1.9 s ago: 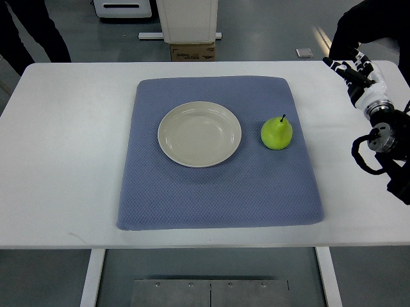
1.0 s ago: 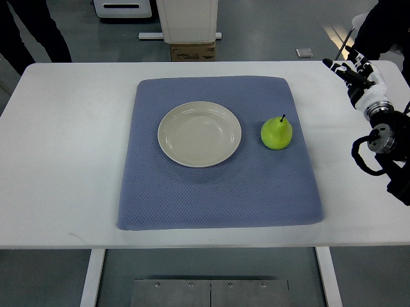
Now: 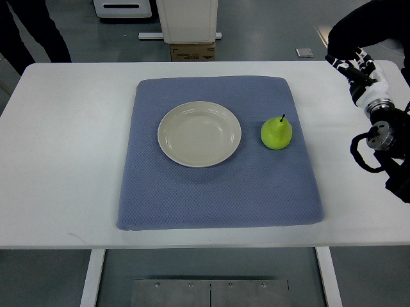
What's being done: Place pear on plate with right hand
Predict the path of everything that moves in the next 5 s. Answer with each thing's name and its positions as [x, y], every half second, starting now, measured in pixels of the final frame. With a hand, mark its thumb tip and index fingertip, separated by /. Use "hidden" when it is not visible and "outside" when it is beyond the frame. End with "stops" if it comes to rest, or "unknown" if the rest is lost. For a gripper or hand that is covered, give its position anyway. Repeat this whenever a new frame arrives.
five-fingered robot hand: [338, 68]/[325, 57] [341, 61]/[330, 49] [347, 72]/[335, 61] [330, 66]/[334, 46] [314, 70]/[327, 42] [301, 89]/[309, 54] [284, 113]/[287, 74] [271, 133]/[269, 92] [263, 145]/[258, 104] [260, 153]/[253, 111] [262, 151]/[255, 112]

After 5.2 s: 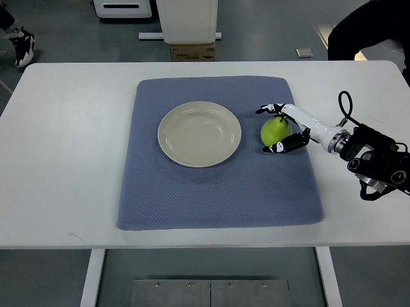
green pear: [277, 133] [275, 135] [272, 120] [279, 88] [254, 62] [200, 79] [179, 100] [206, 120] [215, 124] [219, 125] [221, 127]
five-fingered robot hand: [263, 150]/[256, 112] [262, 149]/[255, 117] [259, 135]/[252, 102] [265, 103]/[258, 68] [242, 80]/[230, 42] [190, 98]/[173, 60] [169, 119]/[152, 82] [196, 136]/[182, 104] [204, 139]/[193, 108] [207, 140]/[194, 107] [216, 136]/[202, 97]

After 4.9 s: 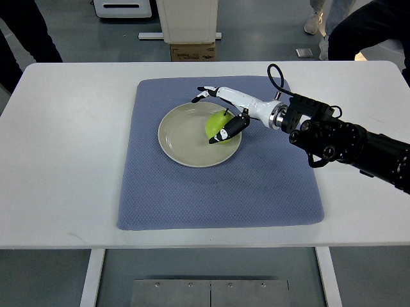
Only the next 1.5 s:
five-fingered robot hand: [209, 142]/[192, 102] [237, 117]/[234, 84] [266, 92]/[276, 66] [283, 76]/[302, 56]

